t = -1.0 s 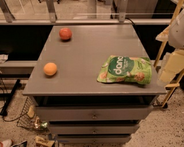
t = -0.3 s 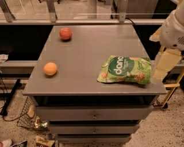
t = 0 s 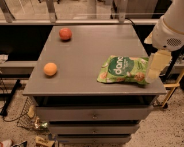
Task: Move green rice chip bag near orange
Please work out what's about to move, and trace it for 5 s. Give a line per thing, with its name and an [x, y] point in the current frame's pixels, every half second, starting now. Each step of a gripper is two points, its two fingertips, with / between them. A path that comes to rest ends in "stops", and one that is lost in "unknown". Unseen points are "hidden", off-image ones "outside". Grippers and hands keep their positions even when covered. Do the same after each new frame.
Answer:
green rice chip bag: [125, 70] [125, 70] [125, 70] [124, 70] [124, 66] [123, 61] [123, 55] [113, 57] [100, 58] [94, 60] [88, 62]
robot gripper: [148, 82]/[147, 63] [142, 81]/[140, 63] [136, 81]/[134, 63] [129, 78]/[128, 67] [126, 72]/[126, 64] [125, 65]/[125, 60] [123, 58]/[124, 55] [114, 60]/[115, 56] [103, 60]/[103, 56] [97, 62]/[97, 58] [92, 64]/[92, 60]

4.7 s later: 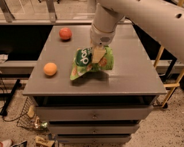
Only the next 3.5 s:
green rice chip bag: [91, 61] [87, 63] [82, 65] [81, 65] [80, 66] [79, 66] [79, 67] [79, 68]
robot gripper: [95, 63]/[95, 59] [90, 65]/[90, 61] [85, 66]/[86, 62] [84, 67]/[85, 63] [83, 68]/[83, 63] [83, 69]/[83, 61] [86, 74]/[85, 59] [89, 76]/[86, 58]

